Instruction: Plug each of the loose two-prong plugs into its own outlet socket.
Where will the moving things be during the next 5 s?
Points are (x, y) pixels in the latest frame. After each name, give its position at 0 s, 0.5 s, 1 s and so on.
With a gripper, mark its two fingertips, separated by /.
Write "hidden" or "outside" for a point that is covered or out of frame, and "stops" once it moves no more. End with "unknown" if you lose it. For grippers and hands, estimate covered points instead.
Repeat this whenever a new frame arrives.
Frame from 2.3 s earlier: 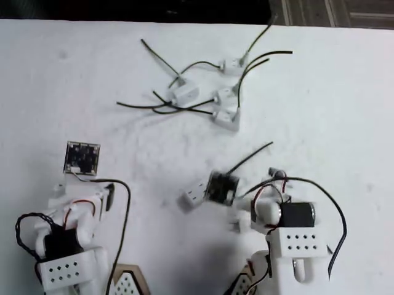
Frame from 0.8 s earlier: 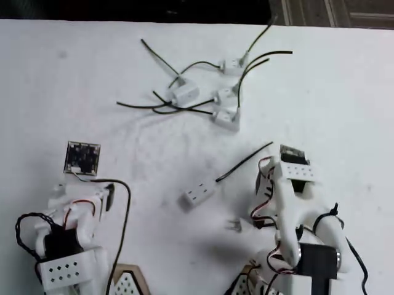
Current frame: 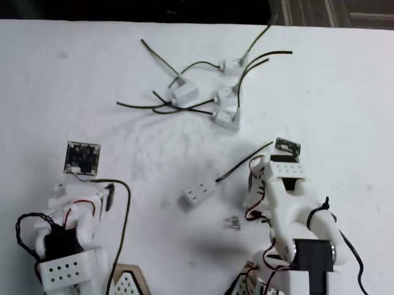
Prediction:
white two-prong plug with black cord: (244, 222) (262, 195) (285, 189) (287, 186) (285, 187) (284, 187) hidden hidden (279, 184) (281, 185) (283, 185)
right gripper: (254, 219)/(264, 213) (265, 190)/(275, 189) (286, 183)/(297, 185) (288, 176)/(300, 179) (282, 175)/(300, 177) (273, 180)/(296, 182) (274, 186)/(297, 186) (272, 185)/(295, 185) (271, 180)/(293, 182) (275, 179)/(296, 181) (278, 180)/(297, 183)

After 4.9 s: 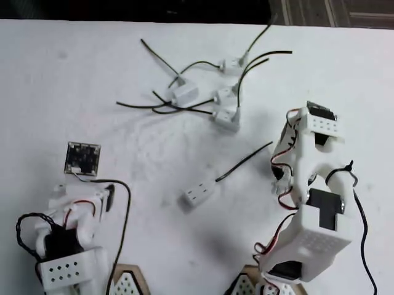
white two-prong plug with black cord: (283, 185) (286, 184) (285, 183) (278, 179) (275, 193) (272, 197) (275, 198) (277, 200) (277, 201) (277, 202) (275, 204)
right gripper: (278, 179)/(297, 183) (278, 182)/(295, 183) (278, 182)/(291, 181) (270, 178)/(284, 175) (268, 198)/(281, 190) (263, 203)/(276, 194) (269, 201)/(282, 193) (272, 200)/(285, 194) (273, 201)/(286, 195) (272, 209)/(285, 200) (270, 210)/(283, 201)

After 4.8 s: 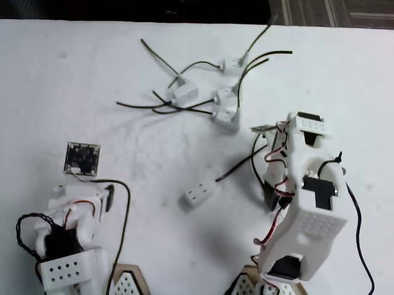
white two-prong plug with black cord: (276, 202) (273, 206) (271, 210) (272, 213) (269, 214) (261, 218) (253, 221) (250, 218) (246, 215) (246, 205) (247, 192)
right gripper: (271, 210)/(284, 200) (269, 211)/(281, 202) (268, 211)/(279, 203) (268, 212)/(280, 204) (265, 214)/(276, 205) (257, 219)/(268, 210) (250, 224)/(260, 215) (245, 220)/(257, 212) (241, 217)/(253, 209) (240, 208)/(252, 200) (241, 195)/(253, 187)

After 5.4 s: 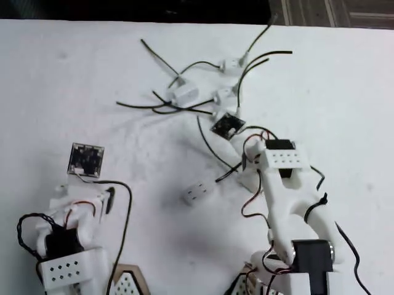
white two-prong plug with black cord: (248, 181) (245, 186) (243, 190) (242, 193) (242, 194) (241, 189) (241, 181) (234, 180) (210, 190) (181, 200) (179, 199)
left gripper: (113, 187)/(104, 185) (113, 187)/(104, 185) (113, 187)/(104, 185) (113, 187)/(104, 185) (113, 187)/(104, 185) (113, 187)/(104, 185) (112, 184)/(102, 182) (119, 170)/(101, 169) (138, 150)/(109, 148) (160, 162)/(138, 148) (138, 158)/(113, 150)
right gripper: (243, 185)/(254, 177) (239, 190)/(251, 182) (237, 194)/(248, 185) (236, 197)/(248, 189) (236, 196)/(248, 189) (235, 189)/(247, 182) (234, 182)/(246, 175) (227, 179)/(239, 172) (200, 184)/(213, 179) (171, 194)/(183, 188) (169, 193)/(181, 187)

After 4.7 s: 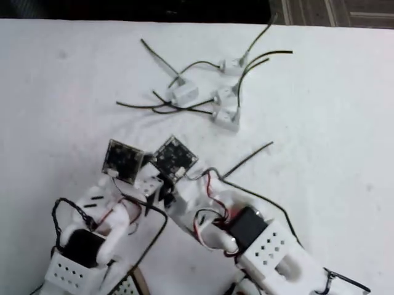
white two-prong plug with black cord: (176, 202) (180, 198) (186, 203) (201, 199) (247, 161) (267, 157) (283, 155) (293, 154) stops
left gripper: (169, 176)/(150, 154) (122, 148)/(95, 149) (100, 162)/(81, 163) (93, 174)/(80, 174) (136, 180)/(123, 175) (165, 195)/(146, 179) (186, 204)/(176, 180) (201, 209)/(191, 182) (201, 201)/(193, 183) (193, 196)/(197, 179) (192, 191)/(198, 176)
right gripper: (167, 197)/(179, 190) (170, 191)/(183, 186) (178, 201)/(188, 194) (194, 199)/(203, 190) (237, 149)/(250, 149) (258, 146)/(271, 147) (274, 143)/(287, 145) (286, 141)/(298, 144) stops

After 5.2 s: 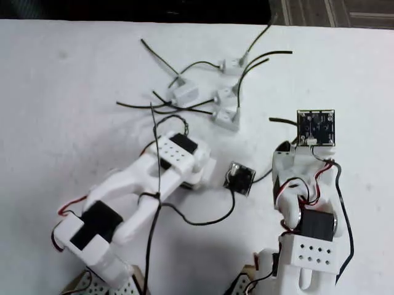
white outlet socket with black cord: (199, 183) (193, 167) (193, 167) (209, 169) (222, 171) (231, 186) (211, 186) (192, 187) (188, 187) (191, 183) (199, 167)
left gripper: (192, 189)/(198, 174) (191, 173)/(193, 157) (201, 171)/(191, 157) (221, 175)/(207, 160) (225, 180)/(215, 166) (229, 197)/(219, 181) (206, 196)/(197, 179) (183, 195)/(175, 178) (174, 202)/(167, 183) (181, 194)/(176, 176) (189, 173)/(186, 157)
right gripper: (286, 141)/(298, 144) (286, 141)/(298, 144) (286, 141)/(298, 144) (287, 141)/(299, 144) (288, 141)/(299, 144) (295, 143)/(307, 146) stops

